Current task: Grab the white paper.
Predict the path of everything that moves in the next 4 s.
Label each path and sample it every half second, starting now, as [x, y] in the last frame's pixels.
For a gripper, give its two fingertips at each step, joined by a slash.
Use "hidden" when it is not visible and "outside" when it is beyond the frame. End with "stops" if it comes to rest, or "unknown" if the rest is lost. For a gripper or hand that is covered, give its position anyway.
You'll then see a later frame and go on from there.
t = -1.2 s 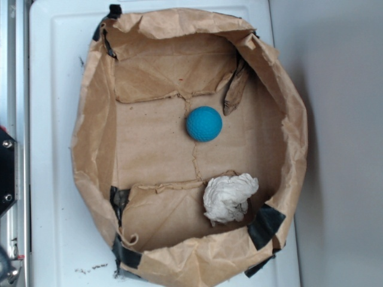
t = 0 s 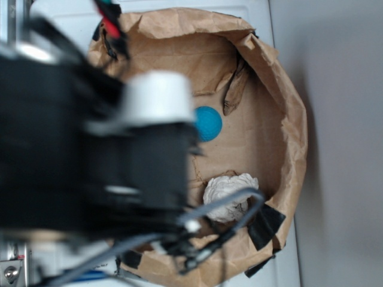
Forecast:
crumpled white paper: [229, 198] [229, 198] [229, 198] [229, 198] [231, 198] hidden hidden hidden [181, 124]
robot's right gripper: [117, 148]/[165, 216] [188, 166]/[231, 231] [192, 165]/[234, 226] [195, 154]/[235, 199] [206, 181]/[242, 226] [222, 189]/[256, 229] [223, 190]/[252, 223] [215, 150]/[252, 186] [180, 112]/[217, 157]

